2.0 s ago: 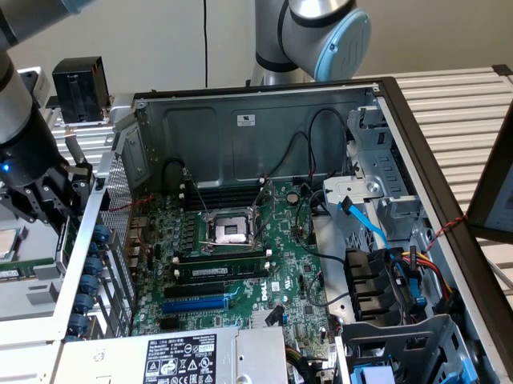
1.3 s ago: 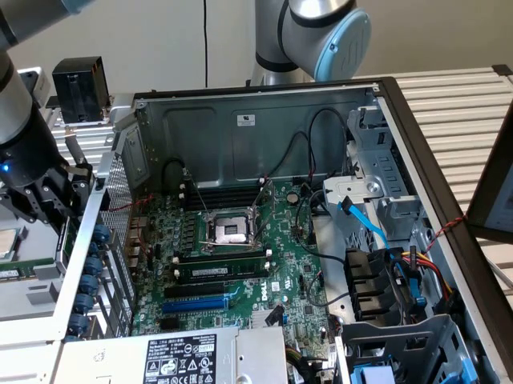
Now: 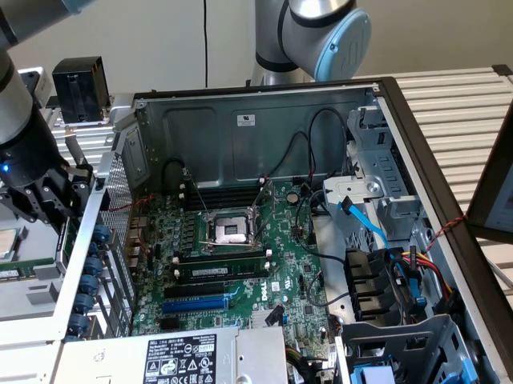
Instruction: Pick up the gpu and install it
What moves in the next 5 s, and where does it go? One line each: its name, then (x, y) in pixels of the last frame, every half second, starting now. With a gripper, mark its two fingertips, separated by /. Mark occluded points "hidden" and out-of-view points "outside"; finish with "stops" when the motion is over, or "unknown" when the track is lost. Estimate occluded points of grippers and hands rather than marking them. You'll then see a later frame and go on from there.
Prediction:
green graphics card with black fan: (74, 230) (74, 230) (74, 230) (74, 230) (73, 230) (72, 230) (72, 229) (72, 229) (72, 229) (70, 224) (68, 215)
gripper: (74, 257)/(50, 260) (74, 258)/(50, 260) (73, 258)/(49, 260) (73, 259)/(49, 261) (73, 259)/(49, 262) (73, 259)/(49, 262) (68, 260)/(55, 261) (68, 260)/(54, 261) (68, 259)/(54, 261) (67, 256)/(53, 258) (62, 245)/(47, 246)

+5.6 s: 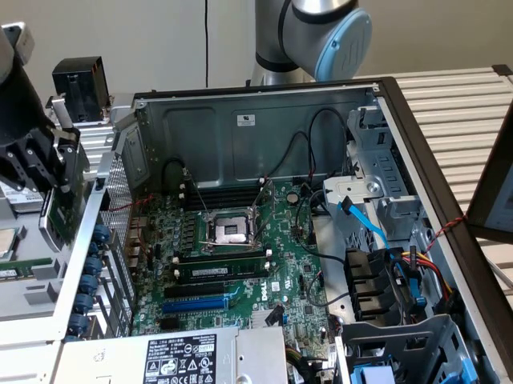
green graphics card with black fan: (63, 198) (58, 183) (53, 167) (48, 150) (50, 136) (54, 123) (59, 109) (63, 96) (72, 96) (81, 99) (92, 103)
gripper: (54, 227)/(39, 228) (47, 211)/(32, 213) (40, 194)/(25, 196) (33, 177)/(17, 179) (37, 160)/(21, 162) (44, 141)/(27, 143) (45, 123)/(28, 126) (52, 116)/(35, 118) (64, 117)/(46, 119) (75, 119)/(58, 122) (90, 123)/(72, 125)

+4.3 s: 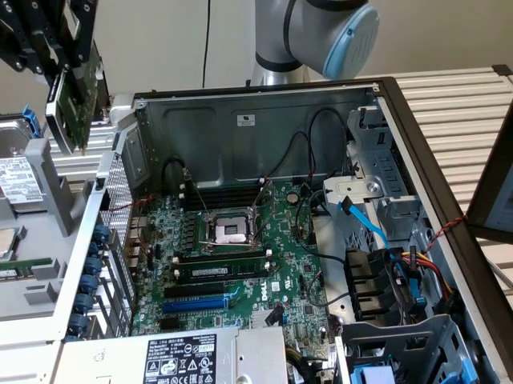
green graphics card with black fan: (77, 98) (87, 102) (95, 105) (98, 107) (102, 109) (104, 109) (115, 108) (132, 108) (149, 107) (166, 107) (181, 106)
gripper: (71, 119)/(53, 121) (84, 121)/(66, 123) (91, 124)/(73, 126) (96, 125)/(77, 126) (101, 124)/(82, 126) (103, 124)/(84, 125) (119, 123)/(100, 124) (136, 122)/(117, 123) (156, 121)/(137, 122) (178, 120)/(159, 121) (202, 119)/(182, 120)

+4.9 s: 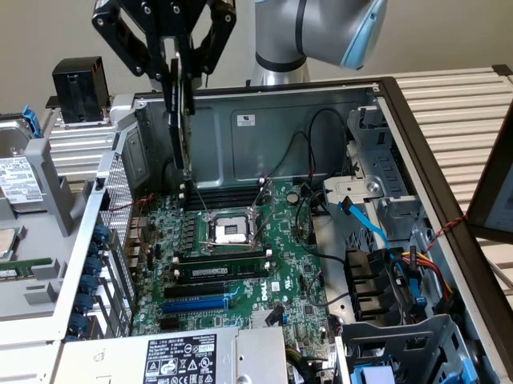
green graphics card with black fan: (180, 106) (188, 106) (196, 106) (204, 105) (212, 105) (215, 105) (214, 105) (213, 106) (211, 106) (208, 107) (205, 108)
gripper: (197, 119)/(178, 120) (219, 118)/(199, 119) (239, 117)/(220, 118) (240, 117)/(220, 118) (240, 117)/(220, 118) (240, 117)/(220, 118) (237, 117)/(218, 119) (234, 118)/(215, 120) (231, 118)/(211, 121) (228, 119)/(209, 123) (225, 120)/(206, 125)

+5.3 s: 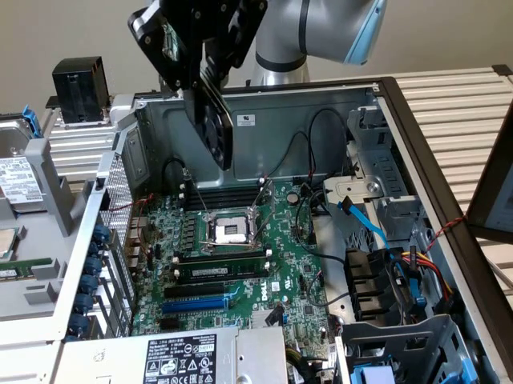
green graphics card with black fan: (204, 108) (200, 108) (196, 109) (193, 109) (190, 110) (193, 109) (195, 109) (196, 110) (194, 112) (193, 116) (192, 119)
gripper: (223, 120)/(205, 125) (220, 121)/(202, 127) (217, 123)/(200, 129) (214, 123)/(198, 130) (213, 125)/(198, 132) (218, 126)/(205, 134) (230, 126)/(219, 136) (233, 127)/(222, 137) (234, 127)/(225, 138) stops

